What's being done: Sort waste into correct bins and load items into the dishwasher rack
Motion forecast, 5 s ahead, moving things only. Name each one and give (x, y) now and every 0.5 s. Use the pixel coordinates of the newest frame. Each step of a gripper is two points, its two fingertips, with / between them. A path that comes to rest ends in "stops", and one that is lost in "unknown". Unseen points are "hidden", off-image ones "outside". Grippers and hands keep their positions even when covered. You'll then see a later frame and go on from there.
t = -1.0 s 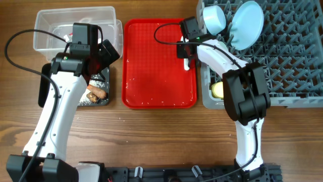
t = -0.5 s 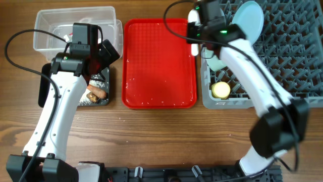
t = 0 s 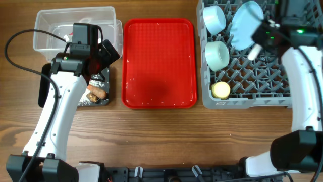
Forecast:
white plastic spoon: (262, 43) (255, 55) (247, 66) (241, 75) stops
robot's left gripper: (89, 67)/(111, 52) (89, 67)/(111, 52) (89, 67)/(111, 52) (89, 67)/(111, 52) (89, 67)/(111, 52) (89, 67)/(111, 52) (89, 67)/(111, 52) (89, 67)/(111, 52) (89, 67)/(111, 52) (89, 67)/(111, 52) (84, 48)/(111, 41)
robot's right gripper: (266, 39)/(268, 40) (259, 62)/(259, 64) (257, 54)/(258, 59) (253, 54)/(257, 65) (243, 47)/(266, 56) (250, 62)/(280, 64) (233, 82)/(261, 78) (221, 95)/(246, 92) stops

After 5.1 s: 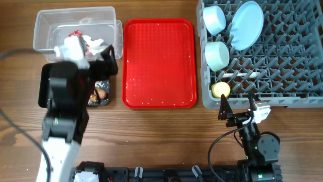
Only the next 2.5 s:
robot's left gripper: (84, 53)/(111, 47) (82, 92)/(106, 89) (83, 98)/(108, 95) stops

